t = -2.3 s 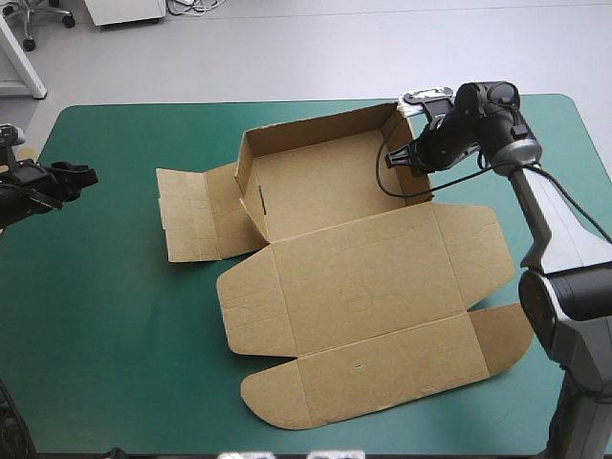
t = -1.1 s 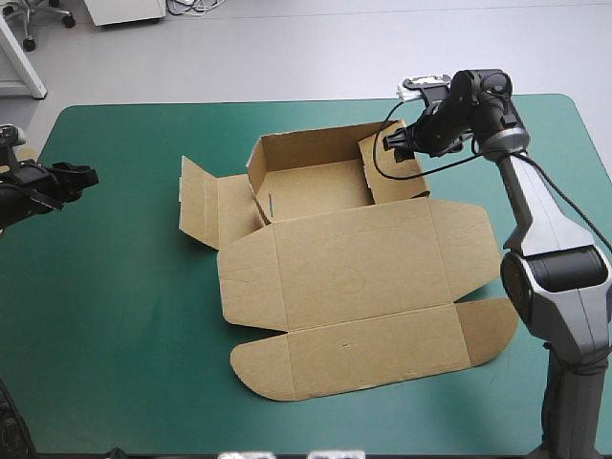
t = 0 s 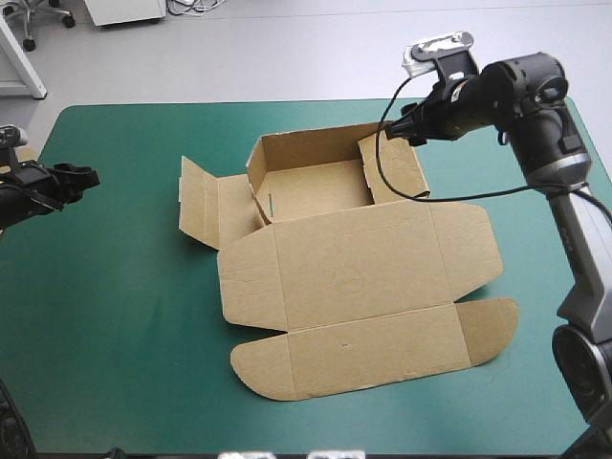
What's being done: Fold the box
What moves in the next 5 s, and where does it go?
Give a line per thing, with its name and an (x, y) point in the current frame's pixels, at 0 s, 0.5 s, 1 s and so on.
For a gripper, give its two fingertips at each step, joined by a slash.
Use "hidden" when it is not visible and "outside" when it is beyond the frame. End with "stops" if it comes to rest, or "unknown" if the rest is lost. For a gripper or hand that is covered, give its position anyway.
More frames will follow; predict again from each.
brown cardboard box: (349, 259) (349, 259) (349, 259) (352, 263) (358, 251) (361, 211) (361, 161) (346, 174) (330, 183) (345, 192) (370, 193)
left gripper: (97, 174)/(98, 183) (98, 175)/(99, 184) (98, 175)/(99, 184) (98, 175)/(99, 184) (98, 175)/(100, 184) (100, 175)/(102, 184) (102, 176)/(105, 185) (123, 173)/(127, 180) (137, 169)/(139, 175) (179, 138)/(181, 144) (236, 116)/(237, 122)
right gripper: (392, 137)/(415, 144) (399, 179)/(420, 176) (395, 178)/(421, 175) (400, 176)/(416, 173) (410, 159)/(418, 157) (435, 118)/(443, 119) (474, 68)/(481, 73) (468, 65)/(475, 70) (452, 69)/(459, 74) (444, 85)/(451, 90) (440, 87)/(447, 92)

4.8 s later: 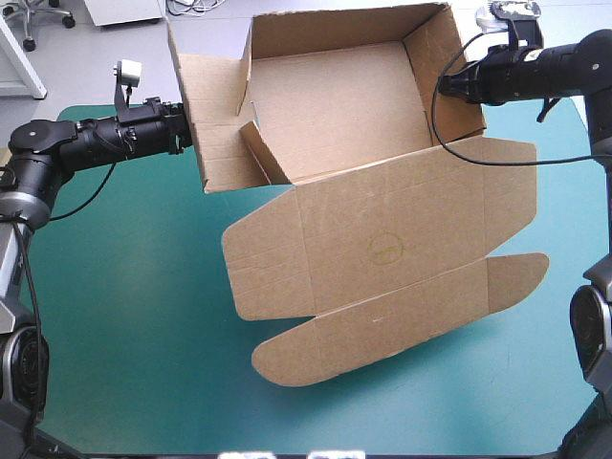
brown cardboard box: (368, 193) (374, 193) (367, 190) (361, 187) (343, 196) (336, 199) (334, 201) (328, 207) (321, 212) (323, 223) (329, 236)
left gripper: (228, 119)/(229, 124) (250, 113)/(251, 120) (254, 101)/(255, 108) (258, 89)/(259, 97) (257, 90)/(258, 98) (252, 89)/(252, 98) (254, 96)/(253, 104) (253, 109)/(249, 115) (244, 117)/(238, 122) (244, 131)/(237, 134) (251, 148)/(244, 150)
right gripper: (440, 88)/(447, 93) (439, 85)/(447, 90) (438, 86)/(446, 91) (437, 88)/(445, 92) (417, 99)/(425, 101) (408, 105)/(415, 107) (407, 109)/(415, 111) (399, 115)/(407, 116) (392, 122)/(399, 123) (389, 133)/(396, 134) (390, 146)/(398, 148)

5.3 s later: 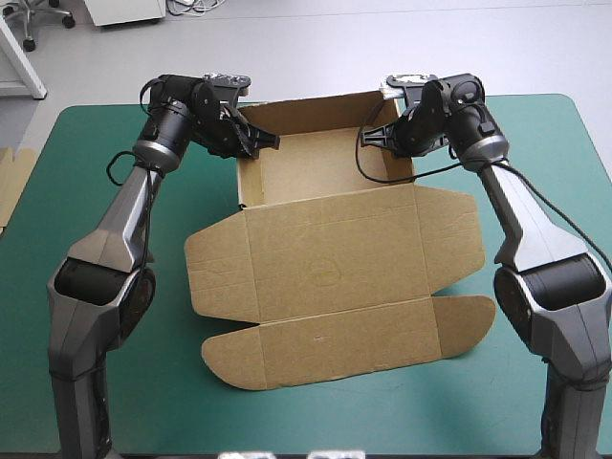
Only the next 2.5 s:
brown cardboard box: (333, 244) (335, 249) (331, 256) stops
left gripper: (254, 157)/(248, 159) (256, 167)/(249, 168) (254, 174)/(248, 175) (254, 178)/(247, 179) (261, 175)/(247, 175) (268, 170)/(246, 170)
right gripper: (391, 154)/(399, 155) (392, 161)/(400, 161) (388, 171)/(396, 171) (386, 178)/(394, 178) (386, 178)/(397, 177) (385, 179)/(402, 177)

